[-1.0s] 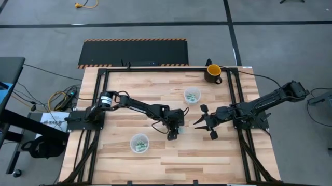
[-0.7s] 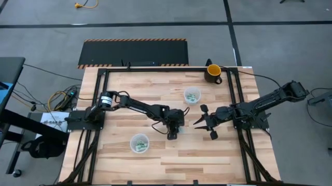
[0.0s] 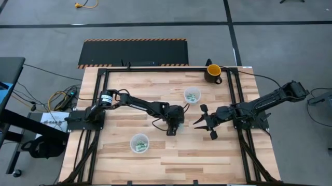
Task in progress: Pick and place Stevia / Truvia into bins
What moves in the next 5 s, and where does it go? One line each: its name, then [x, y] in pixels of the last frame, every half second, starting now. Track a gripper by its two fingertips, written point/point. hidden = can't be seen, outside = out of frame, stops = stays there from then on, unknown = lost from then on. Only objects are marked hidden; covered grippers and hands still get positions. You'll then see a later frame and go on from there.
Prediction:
green and white sweetener packet: [179, 129] [177, 128] hidden hidden hidden hidden hidden hidden hidden [142, 144] [142, 144]
robot's left gripper: [177, 123]/[177, 126] [177, 123]/[177, 123] [173, 119]/[173, 119] [149, 118]/[149, 118] [138, 132]/[138, 132] [141, 140]/[141, 140] [142, 136]/[141, 139] [141, 135]/[140, 139] [151, 138]/[149, 142] [137, 111]/[135, 116] [121, 108]/[120, 112]
robot's right gripper: [194, 128]/[193, 125] [194, 128]/[193, 125] [195, 129]/[193, 126] [195, 131]/[194, 127] [194, 131]/[193, 127] [194, 130]/[193, 127] [194, 130]/[193, 127] [195, 131]/[194, 127] [191, 127]/[190, 123] [206, 116]/[205, 113] [219, 114]/[218, 111]

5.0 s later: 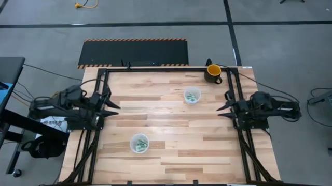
robot's left gripper: [121, 108]/[120, 112] [124, 113]/[123, 117] [128, 117]/[127, 120] stops
robot's right gripper: [219, 114]/[218, 111] [210, 115]/[209, 111] [209, 118]/[208, 115] stops

